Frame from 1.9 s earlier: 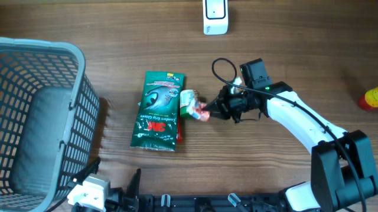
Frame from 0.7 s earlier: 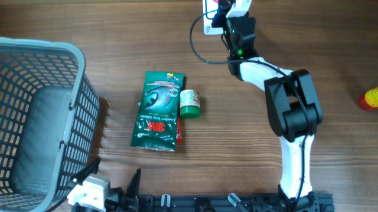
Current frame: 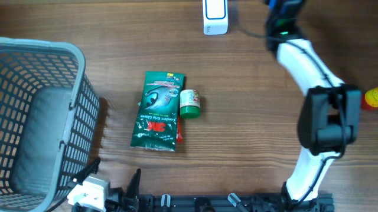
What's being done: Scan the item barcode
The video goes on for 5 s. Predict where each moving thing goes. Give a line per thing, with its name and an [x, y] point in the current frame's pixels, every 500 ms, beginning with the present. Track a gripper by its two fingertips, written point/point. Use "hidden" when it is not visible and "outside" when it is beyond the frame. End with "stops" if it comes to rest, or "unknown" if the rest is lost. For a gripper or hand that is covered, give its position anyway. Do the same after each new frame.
jar with green lid: [190, 104] [190, 104] [190, 104] [190, 104] [190, 104] [204, 111] [214, 118] [211, 129] [220, 142] [229, 155] [230, 157]
robot's right gripper: outside [362, 57]/[363, 59] [340, 40]/[362, 62] [203, 69]/[228, 73] [177, 111]/[201, 106] [186, 119]/[203, 117] [205, 125]/[223, 125] [201, 138]/[218, 140] [215, 172]/[233, 178] [218, 158]/[236, 167] [221, 138]/[248, 149]

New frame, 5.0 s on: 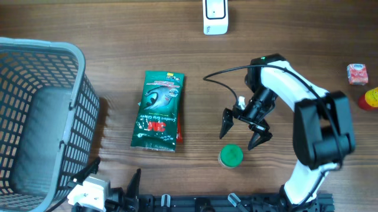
jar with green lid: [230, 157] [230, 157] [230, 157] [222, 154] [214, 151] [210, 150] [209, 150] [219, 134] [223, 117] stops
robot's right gripper: [221, 138]/[248, 149] [247, 127]/[279, 133] [218, 152]/[248, 155] [212, 148]/[235, 158] [201, 111]/[214, 133] [206, 129]/[230, 146] [202, 141]/[219, 150] [219, 122]/[229, 138] [230, 104]/[231, 129] [224, 89]/[250, 98] [204, 116]/[229, 106]

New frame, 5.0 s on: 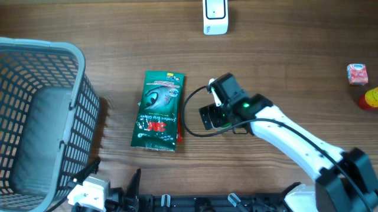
jar with green lid: [223, 117] [221, 120] [232, 117] [230, 116] [229, 115] [228, 115] [227, 118] [225, 125] [230, 93] [235, 53] [241, 12]
robot's right gripper: [204, 116]/[229, 106] [211, 119]/[229, 117] [233, 107]/[241, 125] [220, 87]/[241, 109] [216, 102]/[244, 99] [214, 117]/[238, 113] [219, 116]/[237, 117] [217, 119]/[236, 121] [205, 137]/[224, 144] [212, 90]/[226, 97] [227, 18]/[242, 21]

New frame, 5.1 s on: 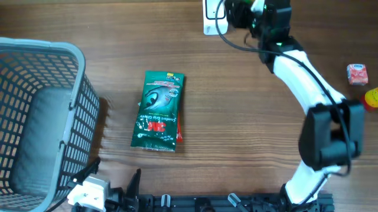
jar with green lid: [242, 4] [216, 7] hidden hidden [347, 70] stops
green 3M gloves package: [158, 111] [158, 111] [158, 111] [158, 111] [158, 111] [158, 111] [158, 111] [155, 107] [168, 106] [180, 113] [187, 115]
light teal wipes packet: [152, 114] [152, 114] [152, 114] [152, 114] [152, 114] [152, 114] [152, 114] hidden hidden [168, 115] [168, 115]
robot's right gripper: outside [201, 7]/[217, 4] [286, 4]/[308, 7] [344, 72]/[359, 85] outside [197, 76]/[216, 82] [167, 104]/[180, 110] [158, 101]/[166, 106] [171, 106]/[172, 106] [195, 115]/[196, 116] [192, 114]/[192, 115]

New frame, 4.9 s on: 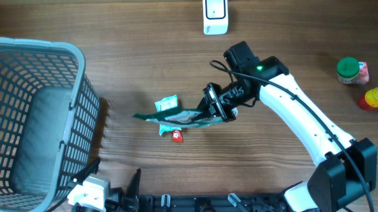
green 3M gloves package: [182, 118] [205, 103] [214, 105] [219, 111] [221, 119] [224, 75] [210, 48] [211, 42] [261, 33] [338, 33] [350, 49]
robot's right gripper: [192, 118]/[192, 119] [211, 101]/[211, 101] [222, 115]/[222, 115] [222, 116]/[222, 116] [223, 117]/[223, 118] [231, 71]/[231, 71] [211, 40]/[211, 41] [214, 39]/[214, 40] [265, 21]/[265, 22] [362, 30]/[363, 33] [358, 6]/[364, 32]

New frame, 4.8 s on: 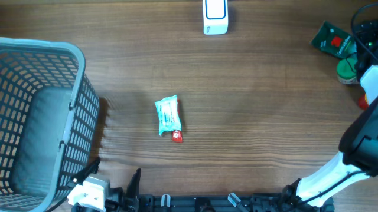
light teal wipes packet: [168, 115] [168, 115] [168, 115] [166, 115] [173, 114] [181, 113] [188, 112] [205, 118] [201, 111] [200, 62] [201, 32]
red coffee stick sachet: [176, 120] [176, 120] [176, 120] [176, 120] [179, 121] [183, 122] [186, 123] stops
robot's right gripper: [365, 21]/[370, 47] [256, 35]/[272, 49] [169, 107]/[188, 100] [167, 112]/[174, 110] [189, 103]/[189, 103] [200, 119]/[200, 120] [198, 116]/[198, 117] [213, 121]/[213, 121] [211, 108]/[211, 109] [207, 50]/[207, 51] [209, 28]/[209, 29]

